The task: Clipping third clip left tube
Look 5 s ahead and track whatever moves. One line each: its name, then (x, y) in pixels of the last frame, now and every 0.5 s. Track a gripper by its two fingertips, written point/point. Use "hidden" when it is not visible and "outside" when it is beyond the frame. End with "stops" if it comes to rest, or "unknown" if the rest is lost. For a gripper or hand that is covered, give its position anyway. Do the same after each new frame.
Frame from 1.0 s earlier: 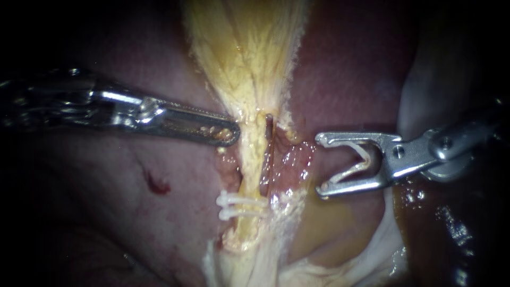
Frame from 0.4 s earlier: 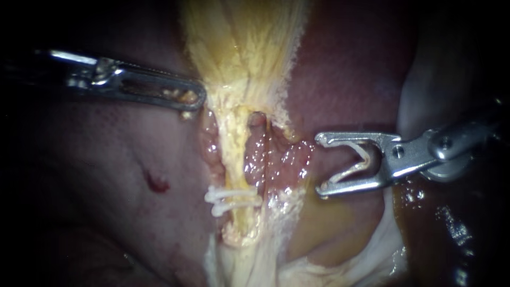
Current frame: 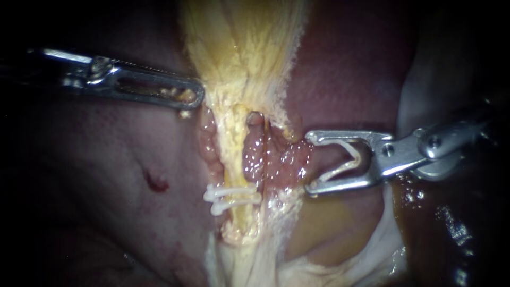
white surgical clip: (334, 162) (293, 167) (263, 171) (246, 176) (230, 182) (214, 184) (209, 178) (209, 166) (210, 164) (211, 165) (216, 163)
yellowish duct tube: (234, 170) (235, 171) (236, 171) (228, 172) (220, 174) (220, 175) (221, 173) (223, 168) (226, 168) (228, 169) (233, 169)
closed white surgical clip: (230, 193) (231, 194) (232, 195) (225, 196) (219, 197) (219, 200) (220, 197) (221, 190) (224, 190) (226, 191) (229, 190)
closed white surgical clip: (235, 204) (236, 205) (237, 206) (231, 208) (226, 209) (225, 211) (225, 206) (226, 199) (227, 198) (229, 200) (231, 199)
right gripper: (307, 136)/(306, 190) (269, 146)/(264, 198) (241, 151)/(234, 199) (224, 156)/(218, 205) (207, 162)/(201, 210) (184, 168)/(187, 211) (178, 162)/(184, 205) (178, 148)/(183, 188) (180, 146)/(183, 185) (181, 148)/(183, 185) (186, 146)/(187, 184)

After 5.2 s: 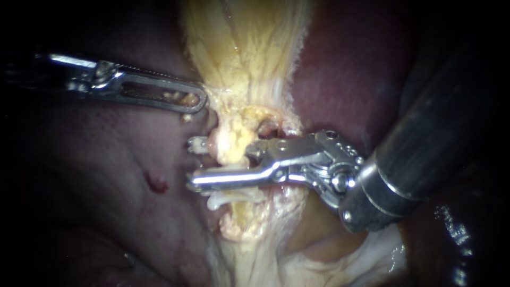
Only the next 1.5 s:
white surgical clip: (218, 162) (219, 172) stops
right gripper: (189, 144)/(190, 183) (187, 156)/(191, 194) (184, 165)/(186, 183) (184, 168)/(186, 180)

